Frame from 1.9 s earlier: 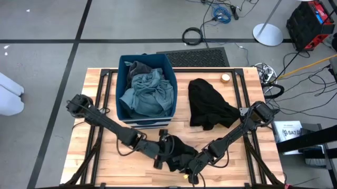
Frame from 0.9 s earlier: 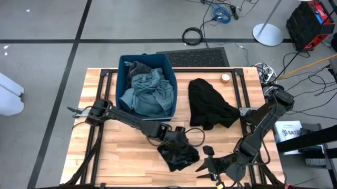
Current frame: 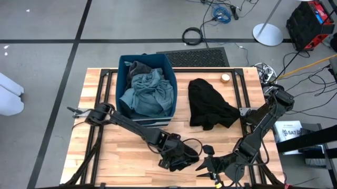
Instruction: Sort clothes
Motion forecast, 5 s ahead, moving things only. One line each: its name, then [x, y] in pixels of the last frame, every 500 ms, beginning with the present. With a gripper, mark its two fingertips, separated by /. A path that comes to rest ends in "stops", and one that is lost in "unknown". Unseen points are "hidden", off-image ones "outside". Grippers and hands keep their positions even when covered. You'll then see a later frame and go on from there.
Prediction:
small black printed garment: [180, 155] [181, 154] [181, 156] [179, 157] [171, 143] [163, 106] [154, 88] [146, 72] [141, 72] stops
robot's left gripper: [177, 151]/[174, 159] [176, 150]/[173, 157] [174, 156]/[173, 157] [174, 157]/[174, 158] [168, 144]/[168, 145] [154, 95]/[154, 96] [146, 57]/[146, 58] [141, 75]/[142, 75] [135, 82]/[135, 83] [137, 79]/[139, 83] [133, 68]/[138, 76]
robot's right gripper: [197, 176]/[196, 171] [197, 176]/[196, 171] [197, 176]/[196, 171] [198, 175]/[196, 171] [197, 175]/[196, 171] [197, 175]/[196, 171] [199, 172]/[198, 168] [200, 172]/[199, 168] [198, 170]/[197, 165] [197, 169]/[196, 164] [197, 166]/[197, 161]

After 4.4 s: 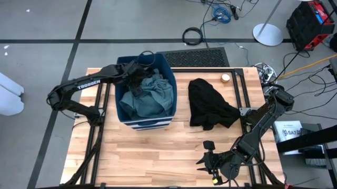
large black garment with white tag: [210, 107] [210, 107] [210, 107] [210, 107] [210, 107] [210, 107] [209, 107] [200, 118] [200, 139] [200, 144] [200, 144]
robot's left gripper: [137, 81]/[138, 84] [132, 70]/[136, 78] [139, 84]/[142, 93] [157, 119]/[158, 131] [166, 145]/[166, 156] [166, 148]/[166, 159] [167, 148]/[166, 160] [166, 149]/[166, 160] [168, 151]/[167, 162] [174, 147]/[174, 156] [178, 140]/[178, 148]
robot's right gripper: [197, 169]/[196, 164] [197, 168]/[196, 164] [202, 141]/[203, 137] [206, 122]/[208, 118] [207, 118]/[210, 111] [211, 120]/[213, 114] [206, 121]/[207, 121] [202, 133]/[202, 133] [208, 151]/[208, 151] [210, 158]/[210, 158] [210, 157]/[210, 157]

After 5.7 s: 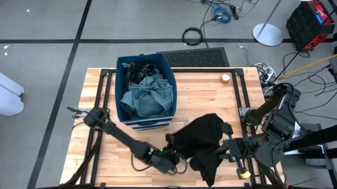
large black garment with white tag: [201, 144] [194, 140] [189, 144] [185, 150] [182, 150] [183, 149] [184, 149] [183, 149] [180, 149] [184, 149] [186, 144]
robot's left gripper: [183, 147]/[183, 148] [167, 141]/[167, 141] [155, 109]/[155, 109] [162, 153]/[162, 153] [154, 149]/[154, 149] [155, 140]/[155, 140] [158, 145]/[158, 145] [160, 148]/[159, 155] [151, 145]/[151, 154] [148, 144]/[149, 154] [148, 143]/[149, 153]
robot's right gripper: [211, 157]/[211, 156] [224, 131]/[224, 131] [232, 98]/[232, 98] [219, 151]/[219, 151] [207, 150]/[207, 150] [216, 129]/[216, 129] [215, 140]/[217, 139] [214, 147]/[219, 140] [212, 151]/[217, 145] [223, 149]/[224, 148] [212, 142]/[212, 141]

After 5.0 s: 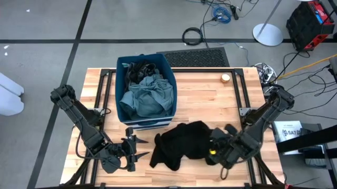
large black garment with white tag: [186, 144] [176, 144] [167, 144] [168, 144] [169, 144] [171, 144] [170, 144] [171, 144] [171, 144] [171, 145] [168, 147]
robot's left gripper: [148, 143]/[149, 153] [148, 143]/[149, 153] [148, 143]/[149, 153] [148, 142]/[149, 152] [161, 151]/[159, 159] [166, 145]/[163, 153] [164, 145]/[160, 152] [162, 152]/[156, 158] [164, 149]/[160, 154] [167, 153]/[166, 154] [167, 147]/[167, 149]
robot's right gripper: [212, 142]/[212, 141] [166, 147]/[166, 146] [163, 149]/[165, 143] [166, 144]/[167, 135] [181, 153]/[183, 142] [186, 154]/[188, 144] [187, 153]/[189, 143] [188, 153]/[189, 143] [188, 154]/[189, 144] [189, 154]/[190, 144] [193, 152]/[195, 142]

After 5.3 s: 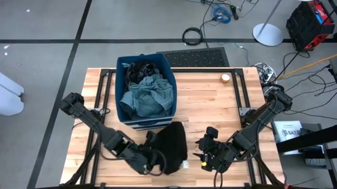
large black garment with white tag: [167, 149] [166, 149] [166, 149] [165, 149] [164, 149] [164, 149] [165, 149] [166, 151] [167, 150] [167, 135] [160, 104]
robot's left gripper: [161, 151]/[161, 152] [161, 144]/[158, 150] [163, 141]/[161, 148] [151, 160]/[146, 166] [152, 162]/[147, 167] [155, 165]/[150, 169] [156, 164]/[151, 168] [156, 165]/[155, 165] [164, 157]/[164, 157] [167, 132]/[167, 133] [149, 74]/[149, 75]

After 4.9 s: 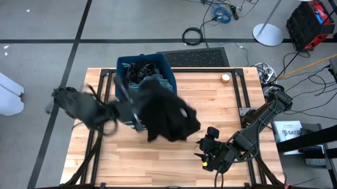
large black garment with white tag: [167, 112] [132, 70] [134, 59] [153, 70] [154, 80] [153, 83] [152, 86] [151, 88] stops
robot's left gripper: [157, 91]/[157, 92] [104, 17]/[104, 18] [102, 12]/[103, 13] [145, 44]/[145, 44] [140, 68]/[140, 69] [148, 93]/[148, 93] [149, 99]/[149, 101] [145, 92]/[146, 98] [141, 92]/[142, 98] [165, 74]/[167, 80] [159, 77]/[160, 81]
robot's right gripper: [195, 153]/[197, 143] [196, 153]/[198, 143] [197, 152]/[198, 142] [197, 153]/[199, 143] [198, 154]/[200, 144] [198, 154]/[200, 144] [197, 153]/[199, 143] [197, 153]/[199, 143] [197, 153]/[199, 143] [195, 147]/[198, 138] [198, 145]/[201, 135]

